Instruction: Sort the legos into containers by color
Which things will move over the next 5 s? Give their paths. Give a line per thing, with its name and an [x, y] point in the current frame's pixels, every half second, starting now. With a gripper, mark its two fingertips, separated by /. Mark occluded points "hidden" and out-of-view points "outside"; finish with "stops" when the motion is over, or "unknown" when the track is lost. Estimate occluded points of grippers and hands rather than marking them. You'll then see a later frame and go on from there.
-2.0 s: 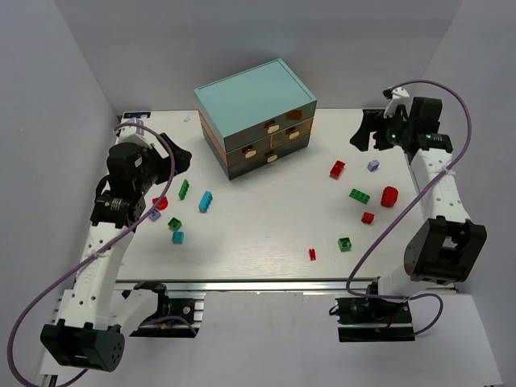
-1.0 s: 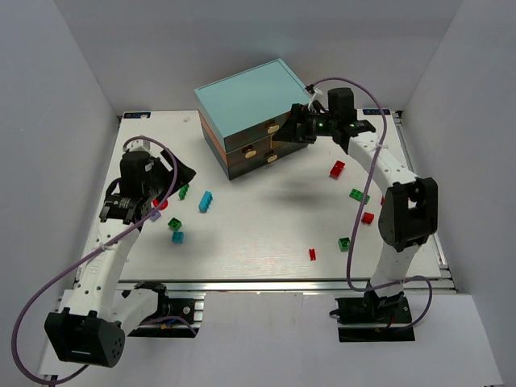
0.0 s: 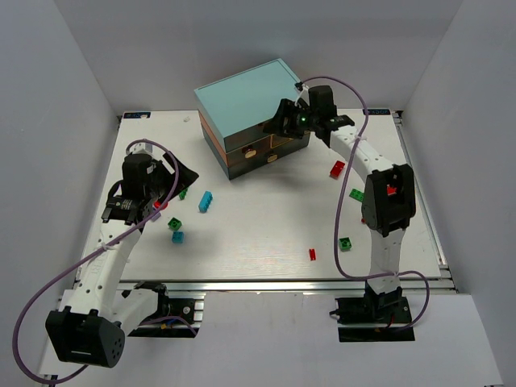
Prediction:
wide transparent drawer: [270, 127] [270, 127] [272, 129] [277, 134] [280, 138] stops
long green brick: [184, 189] [184, 189] [184, 189] [184, 189] [184, 189] [184, 190] [185, 181] [203, 125] [249, 137] [271, 152] [271, 152]
robot's left gripper: [179, 187]/[196, 174] [180, 187]/[197, 175] [182, 188]/[199, 175] [183, 192]/[200, 178] [176, 189]/[197, 178] [176, 189]/[191, 186] [185, 188]/[185, 188] [210, 118]/[211, 118] [264, 127]/[265, 127] [252, 115]/[267, 118] [201, 145]/[224, 145]
robot's right gripper: [265, 131]/[277, 134] [263, 133]/[274, 136] [267, 134]/[274, 135] [276, 146]/[284, 146] [282, 153]/[294, 152] [293, 165]/[306, 161] [303, 168]/[312, 162] [313, 171]/[313, 170] [318, 179]/[320, 168] [331, 184]/[337, 173] [353, 199]/[363, 186]

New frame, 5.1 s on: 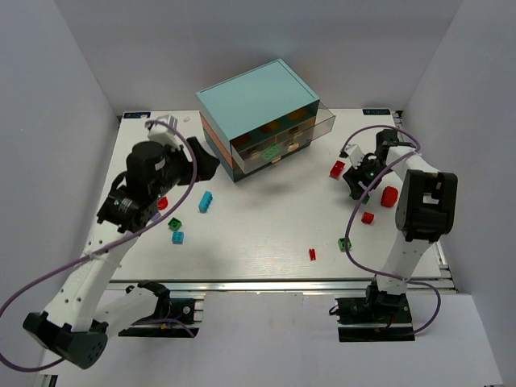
long green brick: [360, 196] [360, 196] [364, 200] [357, 190] [323, 131] [289, 116] [285, 137] stops
robot's left gripper: [193, 163]/[217, 159] [182, 207]/[205, 195] [181, 218]/[205, 206] [175, 232]/[199, 220] [165, 235]/[189, 224] [160, 230]/[183, 217] [163, 228]/[184, 213] [175, 225]/[181, 221] [191, 158]/[199, 154] [249, 121]/[256, 119] [258, 133]/[273, 130]
robot's right gripper: [354, 198]/[364, 185] [356, 198]/[364, 188] [357, 201]/[363, 192] [350, 194]/[354, 189] [313, 127]/[317, 118] [280, 110]/[285, 104] [282, 111]/[290, 101] [309, 111]/[319, 101] [332, 143]/[332, 143] [337, 177]/[339, 175] [333, 195]/[343, 183]

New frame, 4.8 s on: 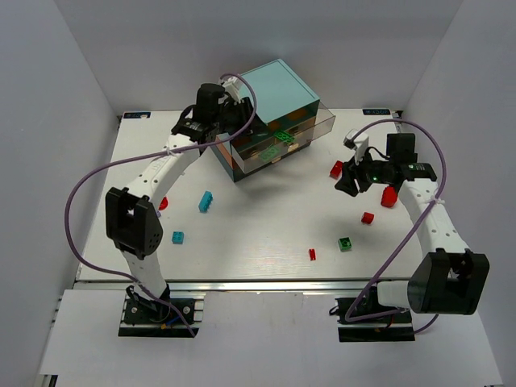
wide transparent drawer: [281, 139] [281, 139] [281, 139] [281, 139] [281, 139] [281, 139] [281, 139] [281, 139] [281, 139] [281, 139] [274, 130]
long green brick: [269, 153] [269, 153] [269, 153] [269, 153] [269, 153] [269, 153] [269, 153] [269, 153] [269, 153] [269, 153] [260, 138]
square green brick: hidden [276, 146] [278, 147] [278, 147] [278, 147] [278, 147] [278, 147] [279, 146] [280, 146] [280, 146] [271, 133]
square green brick: [344, 244] [344, 244] [344, 244] [344, 244] [336, 215] [312, 180] [287, 147] [274, 142] [268, 147] [268, 147] hidden
robot's left gripper: [260, 131]/[268, 129] [256, 119]/[272, 116] [219, 148]/[241, 143] [191, 190]/[216, 181] [187, 203]/[211, 192] [182, 213]/[205, 201] [179, 220]/[202, 207] [180, 222]/[203, 209] [181, 218]/[204, 206] [180, 214]/[203, 202] [177, 213]/[200, 201]
robot's right gripper: [335, 186]/[343, 177] [336, 216]/[341, 202] [348, 251]/[344, 232] [346, 247]/[342, 231] [337, 227]/[336, 218] [301, 137]/[305, 129] [284, 126]/[293, 119] [304, 111]/[304, 111] [342, 139]/[342, 139] [313, 143]/[313, 143] [291, 126]/[291, 126]

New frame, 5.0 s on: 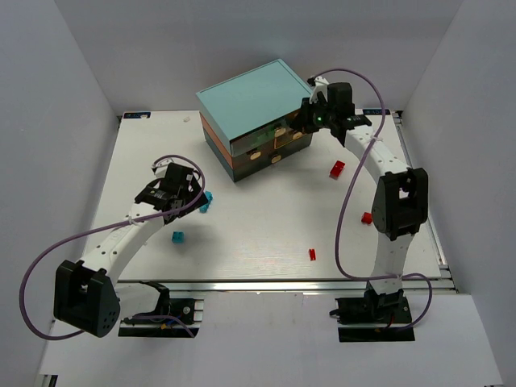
small transparent drawer: [252, 152] [252, 152] [252, 152] [252, 152] [251, 152] [250, 152] [250, 153] [253, 158] [259, 167] stops
robot's left gripper: [177, 213]/[200, 201] [175, 215]/[199, 203] [178, 212]/[200, 199] [178, 212]/[200, 199] [178, 212]/[200, 199] [178, 214]/[200, 201] [178, 215]/[199, 201] [177, 215]/[198, 201] [176, 217]/[199, 204] [163, 214]/[178, 204] [167, 217]/[180, 202]
robot's right gripper: [290, 126]/[290, 126] [287, 125]/[287, 125] [268, 168]/[277, 163] [252, 158]/[267, 161] [249, 155]/[261, 160] [251, 149]/[257, 153] [252, 150]/[256, 154] [257, 156]/[262, 159] [268, 172]/[277, 177] [279, 175]/[288, 176] [296, 179]/[302, 173]

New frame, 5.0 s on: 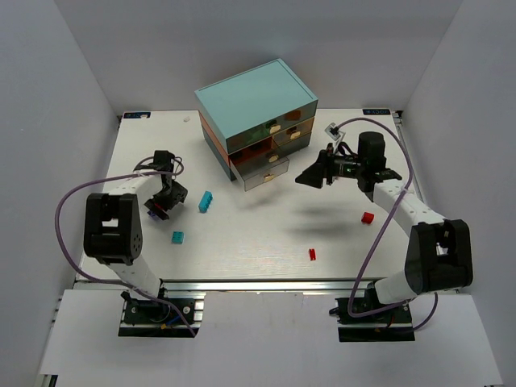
rounded red brick: [160, 203] [160, 199] [155, 197] hidden [245, 139] [251, 147] [260, 157] [264, 161] stops
long red brick: [337, 169] [337, 169] [337, 169] [337, 169] [337, 169] [337, 169] [337, 169] [337, 169] [335, 168] [310, 145] [272, 150]
robot's left gripper: [166, 217]/[180, 202] [159, 208]/[170, 191] [159, 202]/[162, 197] [178, 182]/[181, 179] [235, 150]/[237, 149] [257, 159]/[260, 158] [250, 153]/[269, 151] [244, 151]/[260, 150] [260, 182]/[273, 183] [257, 201]/[275, 206] [248, 209]/[268, 213]
robot's right gripper: [295, 179]/[302, 173] [308, 171]/[314, 165] [315, 166]/[321, 161] [327, 157]/[335, 150] [330, 155]/[338, 149] [335, 153]/[348, 146] [336, 147]/[353, 146] [327, 168]/[346, 171] [335, 171]/[343, 172] [311, 143]/[318, 141] [263, 150]/[267, 144]

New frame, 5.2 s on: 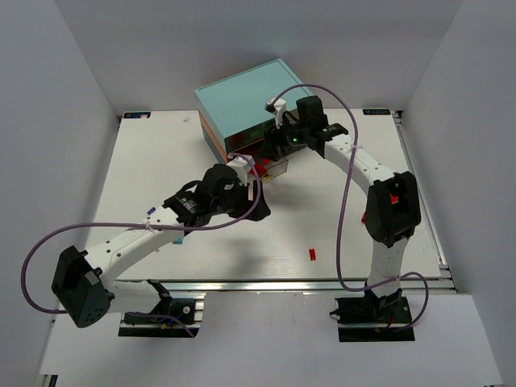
long red brick: [259, 169] hidden [250, 175] stops
small thin red brick: [312, 254] [312, 254] [312, 254] [312, 254] [313, 256] [314, 257] hidden [253, 163] stops
square red brick: [368, 218] [368, 218] [368, 218] [368, 218] [368, 218] [368, 218] [368, 218] [368, 218] [368, 218] [366, 215] [353, 187]
robot's left gripper: [250, 207]/[270, 212] [288, 208]/[299, 212] [304, 225]/[323, 227] [303, 252]/[323, 250] [309, 250]/[315, 249] [315, 241]/[320, 241] [264, 151]/[268, 150] [244, 145]/[264, 145] [241, 148]/[265, 148] [224, 181]/[248, 181] [210, 196]/[234, 193]
robot's right gripper: [258, 156]/[266, 146] [317, 125]/[317, 125] [352, 159]/[363, 160] [360, 159]/[372, 159] [364, 162]/[377, 162] [363, 174]/[375, 172] [355, 200]/[365, 194] [353, 214]/[369, 201] [363, 219]/[380, 206] [362, 221]/[368, 214] [337, 174]/[340, 170]

